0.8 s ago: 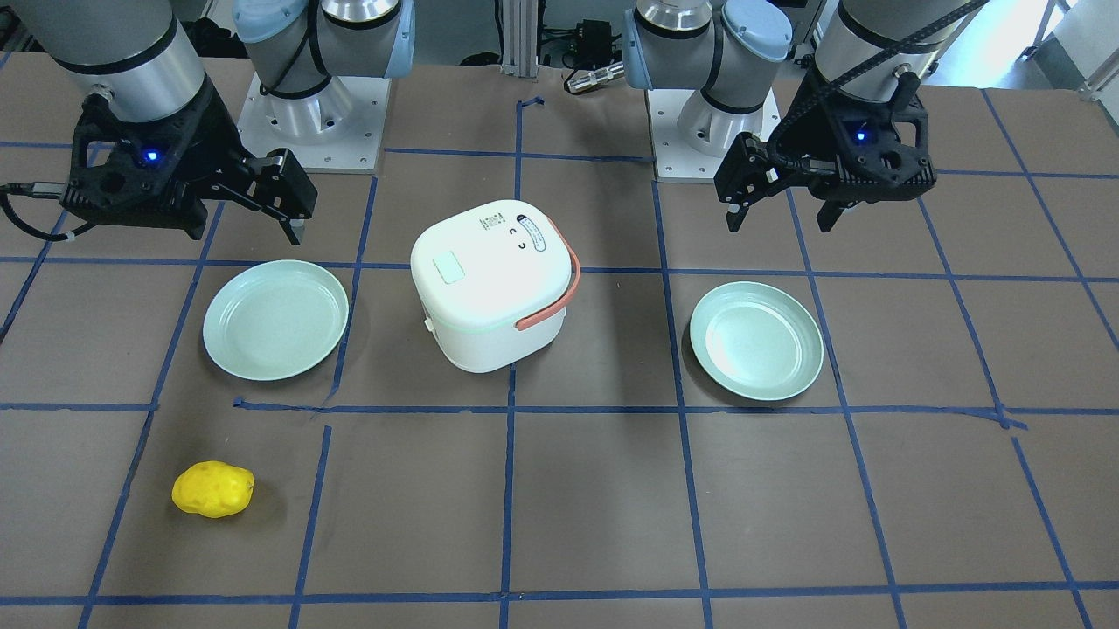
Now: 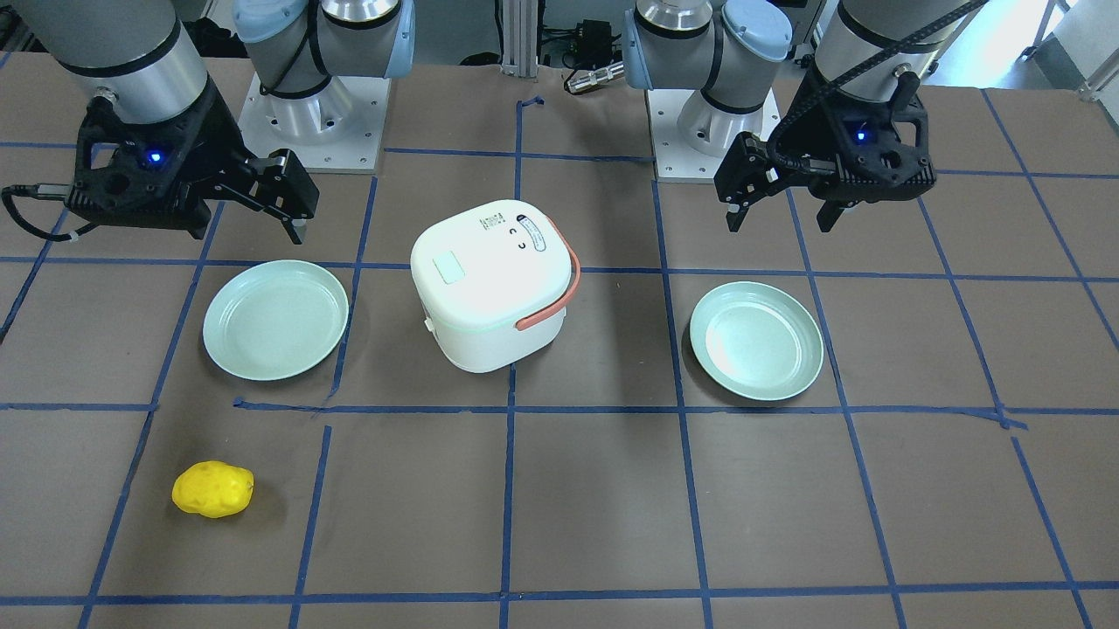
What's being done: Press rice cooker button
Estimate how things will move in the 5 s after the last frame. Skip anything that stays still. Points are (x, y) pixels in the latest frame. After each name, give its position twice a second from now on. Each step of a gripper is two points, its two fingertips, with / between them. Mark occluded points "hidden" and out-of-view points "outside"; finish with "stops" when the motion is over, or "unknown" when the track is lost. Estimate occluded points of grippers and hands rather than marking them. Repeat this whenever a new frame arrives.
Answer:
robot's right gripper: (294, 230)/(202, 221) (292, 230)/(201, 220) (281, 231)/(189, 219) (279, 232)/(187, 219) (283, 235)/(194, 223) (281, 236)/(237, 231) (308, 231)/(308, 231) (376, 239)/(376, 239) (413, 253)/(413, 253) (423, 255)/(423, 255) (426, 253)/(426, 253)

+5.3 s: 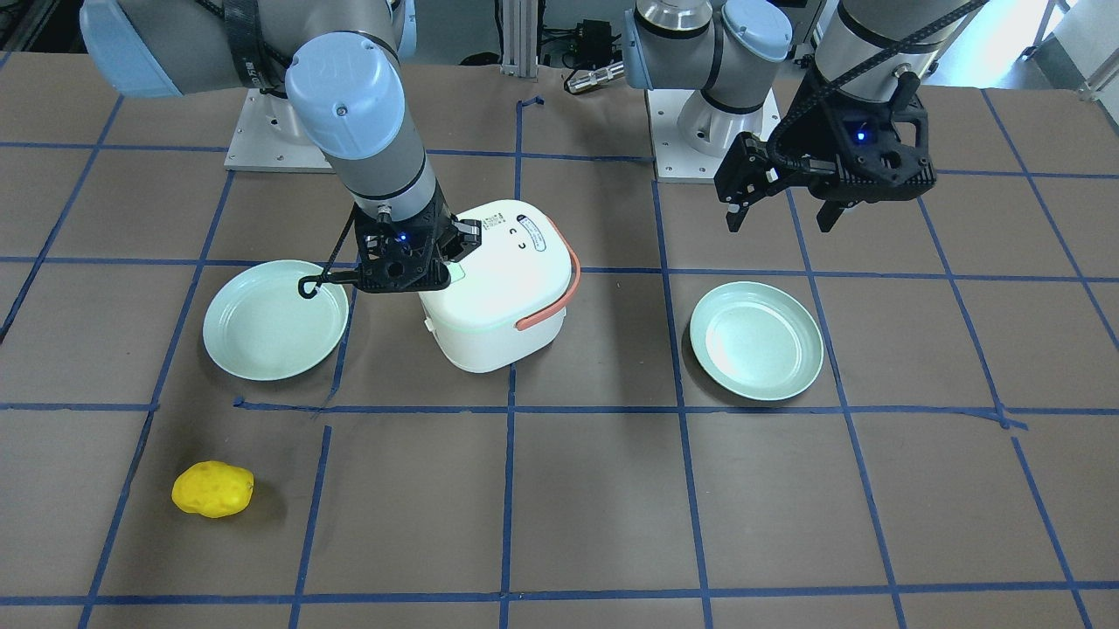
white rice cooker with hinged lid: (495, 285) (495, 285) (495, 285) (496, 281) (499, 273) (501, 265) stops
robot's right gripper: (429, 252)/(429, 252) (432, 251)/(432, 251) (432, 251)/(432, 251) (432, 250)/(432, 250) (429, 254)/(429, 254) (423, 271)/(374, 265) (373, 268)/(286, 250) (283, 247)/(188, 232) (249, 221)/(152, 208) (251, 213)/(155, 200) (255, 213)/(159, 200)

